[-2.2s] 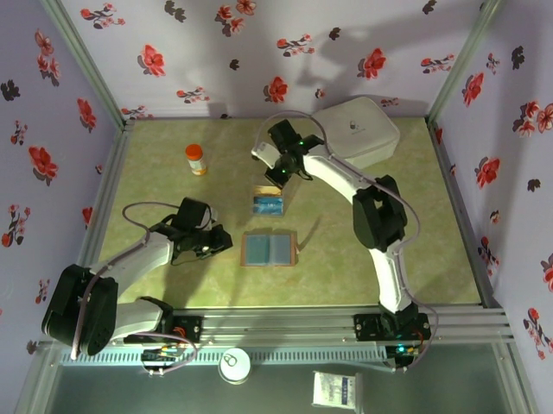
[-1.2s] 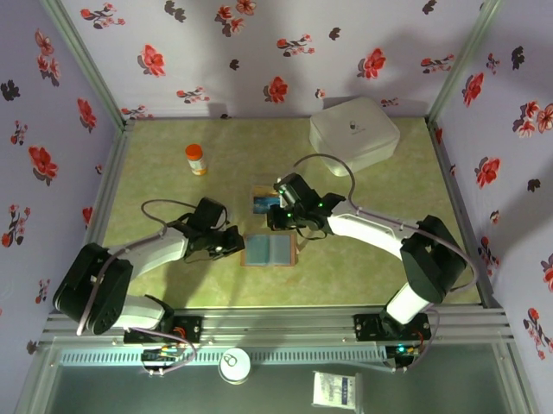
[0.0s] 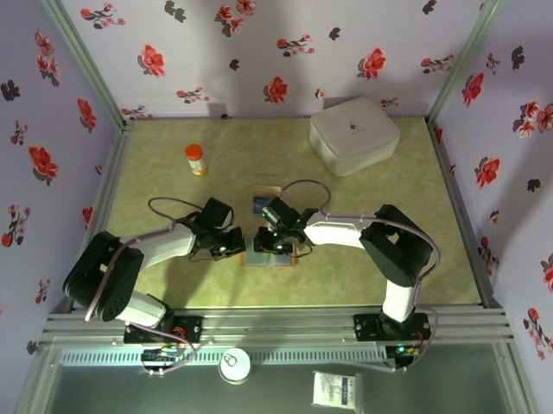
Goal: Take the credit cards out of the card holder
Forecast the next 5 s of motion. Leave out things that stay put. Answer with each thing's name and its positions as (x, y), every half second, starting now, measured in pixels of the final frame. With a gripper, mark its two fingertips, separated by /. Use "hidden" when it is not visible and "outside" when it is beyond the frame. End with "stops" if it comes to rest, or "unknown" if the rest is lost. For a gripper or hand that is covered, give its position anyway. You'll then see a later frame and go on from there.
robot's left gripper: (244, 250)/(244, 250) (244, 250)/(244, 250) (243, 249)/(243, 249) (251, 245)/(257, 242) (254, 248)/(261, 245) (257, 245)/(260, 243) (269, 239)/(273, 238) (293, 243)/(303, 241) (294, 238)/(306, 235) (268, 232)/(280, 228) (255, 239)/(258, 238)
robot's right gripper: (257, 249)/(264, 250) (262, 249)/(269, 250) (265, 250)/(270, 251) (267, 249)/(272, 250) (267, 247)/(271, 248) (266, 243)/(271, 245) (281, 234)/(287, 236) (298, 234)/(306, 236) (298, 232)/(306, 234) (286, 225)/(294, 226) (273, 242)/(280, 243)

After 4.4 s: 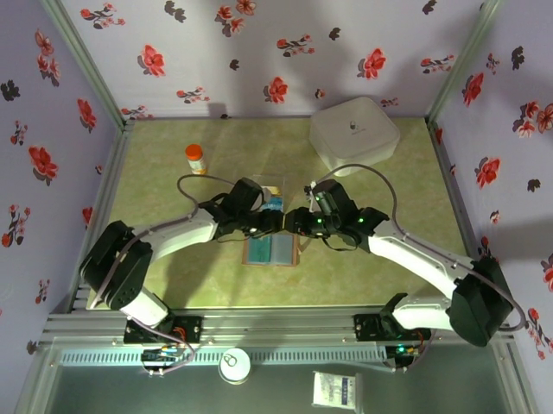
robot's left gripper: (275, 230)/(287, 226) (255, 239)/(260, 237) (253, 245)/(253, 245) (251, 247)/(251, 247) (249, 247)/(249, 247) (248, 247)/(248, 247) (250, 249)/(250, 249) stops
robot's right gripper: (286, 223)/(293, 225) (277, 238)/(284, 240) (263, 247)/(269, 248) (262, 248)/(268, 249) (265, 248)/(271, 250) (265, 244)/(271, 245) stops

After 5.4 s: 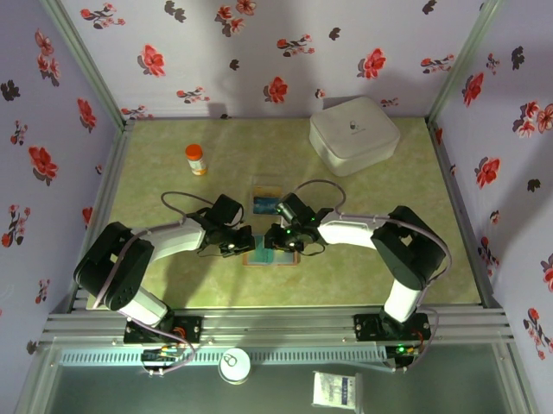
teal credit card: (264, 248) (264, 248) (264, 248) (263, 248) (263, 248) (264, 248) (264, 248) (264, 248) (270, 247) (278, 247) (283, 230)
robot's right gripper: (268, 245)/(274, 246) (270, 247)/(276, 248) (270, 246)/(274, 247) (269, 243)/(272, 245) (268, 244)/(272, 245) (268, 245)/(273, 246) (270, 246)/(275, 248) (268, 247)/(271, 248) (271, 245)/(272, 246) (280, 245)/(281, 245) (286, 230)/(286, 230)

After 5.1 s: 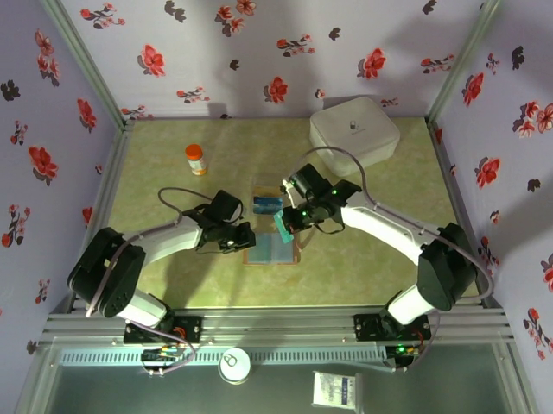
teal credit card: (284, 226) (288, 213) (278, 188) (271, 175) (269, 178) stops
robot's left gripper: (253, 245)/(255, 244) (242, 244)/(245, 243) (228, 249)/(231, 248) (227, 251)/(230, 250) (227, 253)/(230, 251) (230, 250)/(233, 248) (238, 246)/(239, 245) (246, 249)/(246, 249) (246, 250)/(246, 250) stops
robot's right gripper: (287, 225)/(287, 225) (290, 211)/(290, 211) (282, 179)/(282, 178) (272, 172)/(272, 172) (272, 171)/(273, 167) (273, 169)/(275, 165) (281, 187)/(285, 185) (271, 224)/(276, 224) (261, 238)/(267, 238) (258, 246)/(265, 246) (263, 247)/(270, 248)

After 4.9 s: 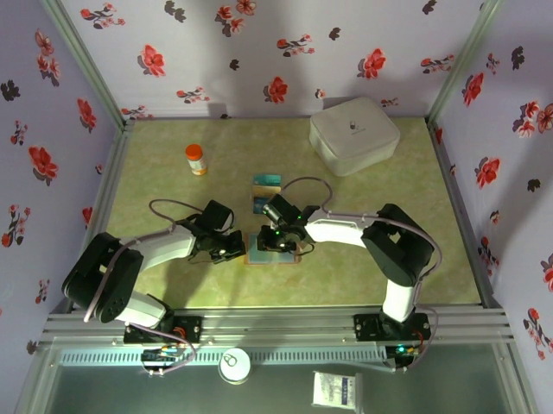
robot's left gripper: (244, 254)/(244, 254) (245, 252)/(245, 252) (252, 250)/(252, 250) (249, 252)/(249, 252) (245, 253)/(245, 253) (244, 252)/(244, 252) (243, 249)/(243, 249) (243, 239)/(245, 238) (251, 242)/(258, 239) (256, 242)/(259, 240) (268, 238)/(275, 236)
robot's right gripper: (261, 247)/(268, 248) (265, 249)/(272, 249) (265, 248)/(272, 249) (263, 245)/(270, 246) (257, 249)/(264, 250) (260, 248)/(267, 249) (265, 245)/(271, 246) (265, 244)/(270, 245) (265, 243)/(270, 245) (265, 241)/(270, 243) (278, 225)/(284, 227)

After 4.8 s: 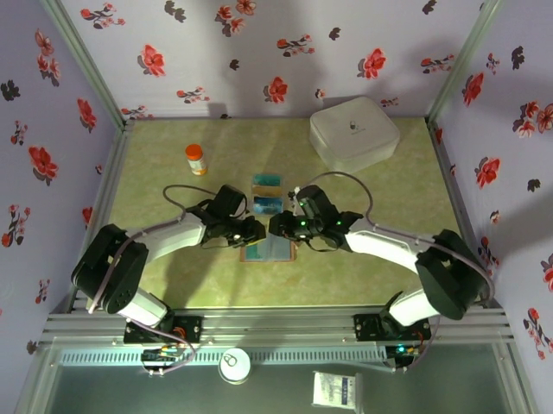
robot's left gripper: (261, 239)/(265, 237) (275, 242)/(286, 239) (279, 245)/(291, 241) (278, 242)/(290, 239) (281, 243)/(286, 241) (281, 249)/(284, 249) (276, 235)/(280, 234) (248, 242)/(249, 242) (246, 244)/(246, 244) stops
robot's right gripper: (269, 228)/(275, 230) (288, 227)/(296, 229) (292, 229)/(300, 231) (292, 230)/(301, 232) (292, 230)/(301, 232) (292, 230)/(301, 232) (289, 233)/(297, 235) (267, 232)/(275, 234) (259, 238)/(266, 240) stops

